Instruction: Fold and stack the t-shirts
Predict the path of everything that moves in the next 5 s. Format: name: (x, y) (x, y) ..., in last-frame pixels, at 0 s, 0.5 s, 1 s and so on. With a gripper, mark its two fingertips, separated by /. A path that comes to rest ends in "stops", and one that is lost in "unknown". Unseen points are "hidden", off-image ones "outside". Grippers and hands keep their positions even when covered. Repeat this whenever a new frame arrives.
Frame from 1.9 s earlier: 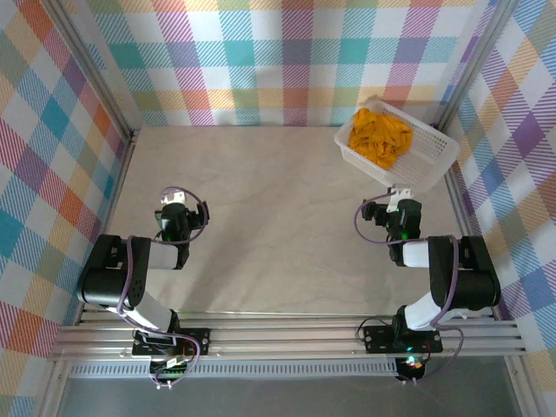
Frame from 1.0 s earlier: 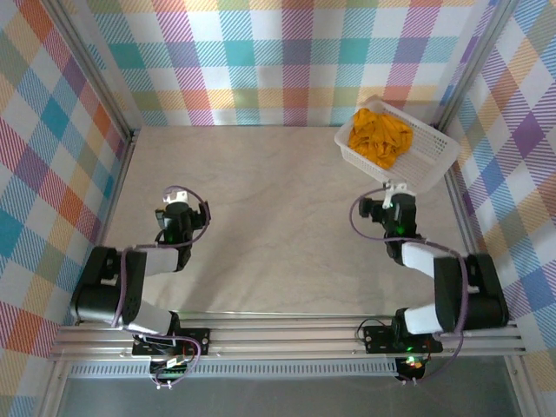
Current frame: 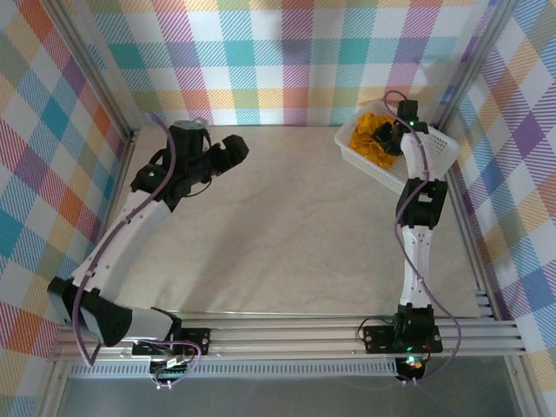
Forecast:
orange t-shirt: (380, 139) (378, 117) (333, 102) (274, 215) (274, 215) (275, 213) (272, 195) (267, 167) (252, 170) (242, 179) (240, 180)
robot's left gripper: (218, 162)/(242, 147) (216, 175)/(238, 161) (192, 172)/(220, 156) (202, 214)/(224, 202) (236, 249)/(254, 240) (250, 251)/(257, 247) (244, 206)/(244, 205) (198, 139)/(198, 139) (126, 115)/(126, 114) (159, 108)/(159, 107) (176, 177)/(185, 156)
robot's right gripper: (375, 138)/(384, 146) (381, 108)/(382, 109) (305, 108)/(317, 109) (299, 182)/(320, 184) (315, 218)/(330, 223) (313, 232)/(326, 237) (318, 204)/(318, 204) (347, 130)/(347, 130) (399, 129)/(399, 129) (348, 101)/(353, 104) (323, 138)/(335, 145)

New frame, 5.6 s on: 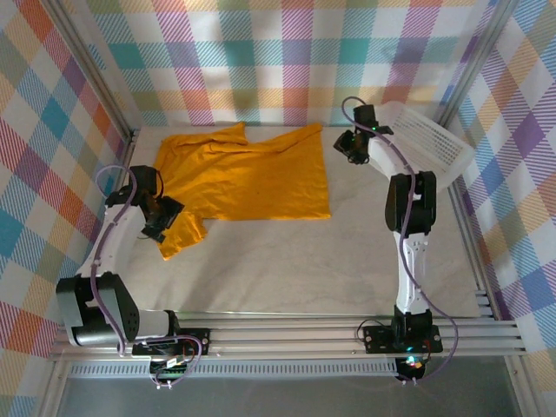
orange t-shirt: (237, 181) (235, 181) (235, 182) (237, 182) (236, 187) (233, 194) (231, 202) (236, 174) (242, 137) (255, 182) (255, 196)
robot's left gripper: (165, 233)/(177, 214) (153, 251)/(168, 235) (165, 246)/(168, 243) (174, 234)/(174, 234) (176, 226)/(177, 225) (137, 150)/(137, 149) (89, 126)/(89, 125) (139, 101)/(139, 101) (130, 125)/(130, 124) (180, 255)/(184, 233) (182, 224)/(185, 212)
robot's right gripper: (339, 148)/(349, 155) (322, 149)/(336, 157) (313, 197)/(327, 204) (319, 213)/(333, 220) (320, 203)/(320, 203) (332, 116)/(332, 116) (365, 110)/(365, 111) (333, 95)/(333, 95) (372, 80)/(372, 80) (374, 200)/(386, 208) (330, 184)/(341, 189)

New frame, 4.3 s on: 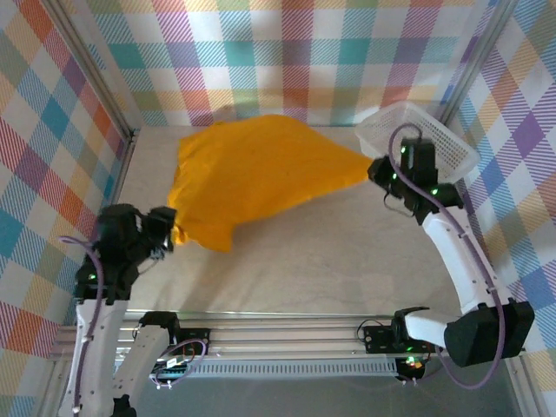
orange t-shirt: (255, 173) (255, 196) (255, 196) (262, 192) (260, 195) (259, 195) (259, 198) (259, 199) (255, 206) (257, 210) (258, 205)
robot's left gripper: (175, 229)/(176, 213) (179, 233)/(183, 218) (188, 216)/(192, 206) (198, 199)/(204, 189) (185, 228)/(198, 213) (204, 290)/(215, 275) (210, 287)/(211, 286) (210, 287)/(210, 287) (210, 295)/(210, 295) (209, 286)/(210, 286) (201, 218)/(201, 217)
robot's right gripper: (374, 166)/(378, 168) (349, 185)/(360, 191) (323, 188)/(333, 192) (342, 203)/(351, 207) (351, 195)/(363, 201) (351, 224)/(364, 231) (361, 227)/(372, 235) (367, 232)/(374, 237) (368, 239)/(368, 239) (371, 252)/(371, 252) (359, 207)/(359, 207)

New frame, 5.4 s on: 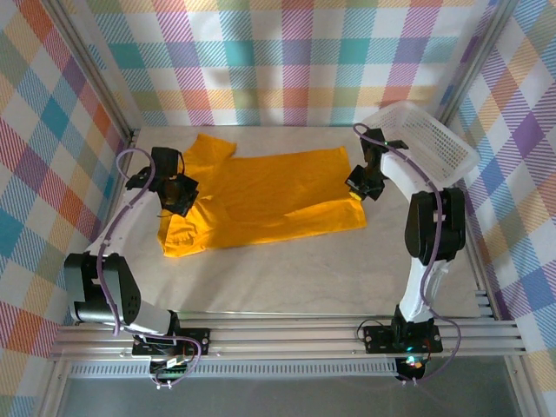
orange t-shirt: (258, 197) (258, 197) (257, 197) (258, 201) (259, 211) (259, 224) stops
robot's left gripper: (193, 198)/(193, 197) (188, 195)/(188, 194) (180, 202)/(190, 186) (185, 237)/(188, 233) (182, 257)/(185, 253) (179, 236)/(187, 226) (216, 224)/(224, 221) (218, 226)/(223, 224) (221, 226)/(221, 225) (232, 226)/(233, 226) (235, 222)/(241, 222)
robot's right gripper: (356, 196)/(356, 196) (359, 196)/(359, 196) (351, 189)/(362, 196) (345, 213)/(349, 214) (346, 232)/(350, 234) (335, 225)/(346, 230) (313, 195)/(322, 200) (313, 198)/(322, 204) stops

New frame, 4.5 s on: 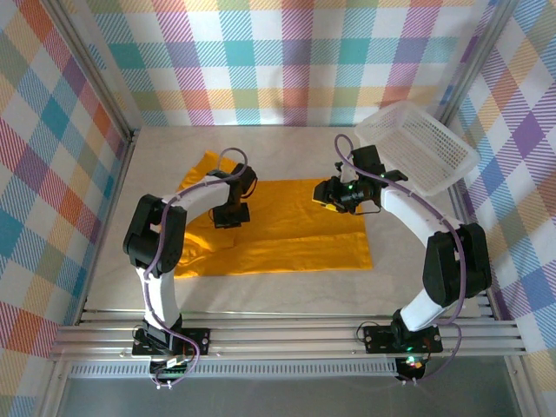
robot's left gripper: (232, 226)/(233, 226) (235, 222)/(241, 222) (199, 209)/(209, 203) (189, 221)/(194, 214) (190, 224)/(194, 217) (190, 223)/(192, 219) (190, 216)/(190, 216) (191, 209)/(191, 209) (194, 204)/(194, 203) (191, 222)/(197, 216) (196, 256)/(201, 253)
robot's right gripper: (313, 198)/(321, 203) (314, 200)/(322, 205) (306, 202)/(314, 207) (289, 202)/(297, 206) (288, 202)/(295, 206) (287, 202)/(294, 206) (286, 202)/(294, 205) (286, 202)/(293, 205) (286, 202)/(294, 205) (312, 222)/(320, 226) (325, 249)/(334, 252)

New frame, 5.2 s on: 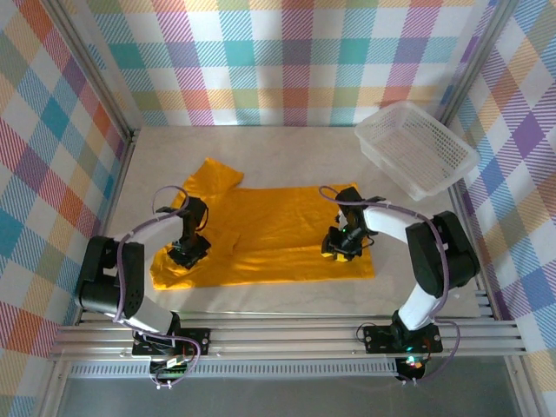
orange t-shirt: (259, 233) (260, 238) (260, 241) (260, 241) (260, 241) (260, 241) (260, 241) (263, 249) (263, 257) stops
robot's left gripper: (192, 265)/(197, 261) (190, 204)/(201, 195) (200, 168)/(209, 160) (207, 169)/(211, 166) (214, 170)/(214, 170) (214, 170)/(214, 170) (212, 174)/(213, 174) (189, 219)/(190, 218) (177, 266)/(178, 265) (176, 277)/(177, 277) (178, 284)/(178, 283)
robot's right gripper: (325, 256)/(335, 259) (330, 225)/(343, 230) (332, 171)/(344, 176) (343, 177)/(355, 182) (359, 198)/(369, 202) (354, 192)/(363, 194) (358, 191)/(358, 191) (358, 195)/(358, 195) (369, 231)/(369, 231) (370, 241)/(371, 241) (368, 244)/(377, 247)

